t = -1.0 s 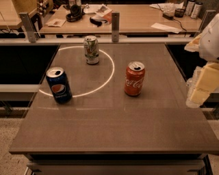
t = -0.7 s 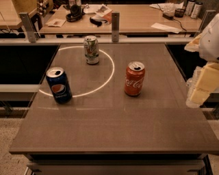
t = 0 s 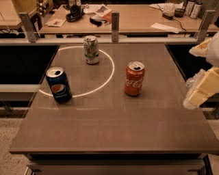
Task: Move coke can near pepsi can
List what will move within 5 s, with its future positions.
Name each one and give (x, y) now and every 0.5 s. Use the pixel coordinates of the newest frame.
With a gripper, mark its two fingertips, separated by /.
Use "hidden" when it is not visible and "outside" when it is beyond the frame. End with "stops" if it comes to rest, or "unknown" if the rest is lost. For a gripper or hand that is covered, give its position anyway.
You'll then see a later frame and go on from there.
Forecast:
robot gripper: (187, 106)/(190, 51) (180, 110)/(185, 60) (174, 114)/(181, 69) (169, 117)/(177, 75) (165, 116)/(176, 75) (162, 115)/(175, 75) (155, 111)/(168, 73) (145, 105)/(158, 69) (133, 101)/(145, 68) (128, 97)/(140, 66) (128, 91)/(140, 61)

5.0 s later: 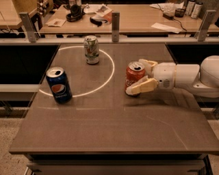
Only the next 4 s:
red Coca-Cola can: (134, 79) (131, 78) (128, 76) (121, 76) (105, 80) (95, 81) (88, 83) (83, 85) (80, 87)
robot gripper: (128, 91)/(140, 61) (124, 87)/(135, 62) (121, 82)/(130, 64) (114, 80)/(121, 66) (99, 85)/(105, 68) (89, 86)/(94, 69) (82, 89)/(87, 71) (77, 92)/(82, 73) (75, 94)/(79, 75)

